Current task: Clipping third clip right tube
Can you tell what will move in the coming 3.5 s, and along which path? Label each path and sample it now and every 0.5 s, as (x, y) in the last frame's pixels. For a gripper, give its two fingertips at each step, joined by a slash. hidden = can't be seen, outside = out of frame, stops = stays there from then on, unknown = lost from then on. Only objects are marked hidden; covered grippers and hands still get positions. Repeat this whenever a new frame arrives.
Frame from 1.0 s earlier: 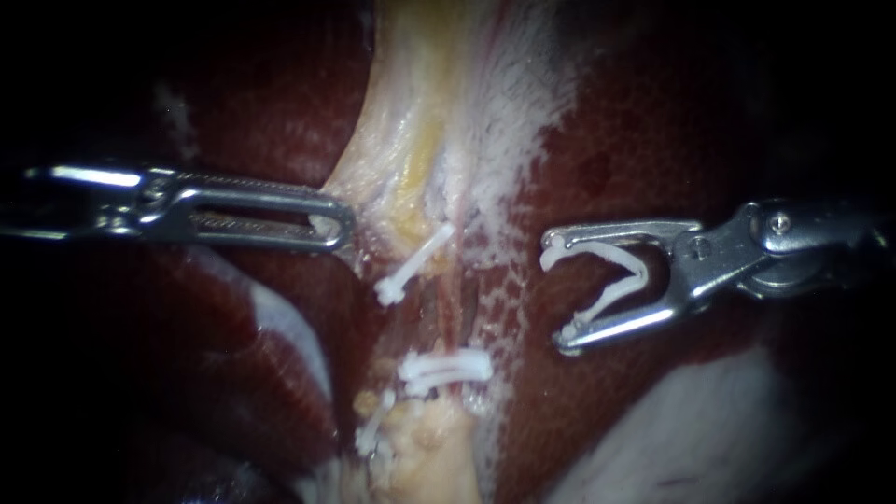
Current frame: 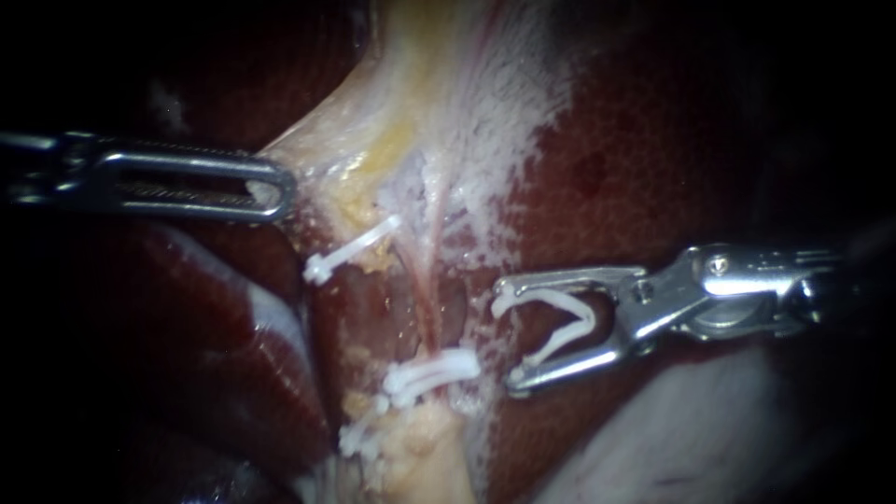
white surgical clip: (547, 322) (506, 326) (477, 327) (447, 331) (434, 344) (430, 340) stops
left gripper: (293, 197)/(287, 181) (289, 213)/(283, 198) (286, 222)/(280, 207) stops
right gripper: (496, 287)/(510, 388) (456, 292)/(470, 389) (427, 293)/(441, 387) (399, 298)/(411, 389) (388, 318)/(398, 405) (384, 321)/(393, 398) (380, 333)/(384, 379) (379, 343)/(381, 365)

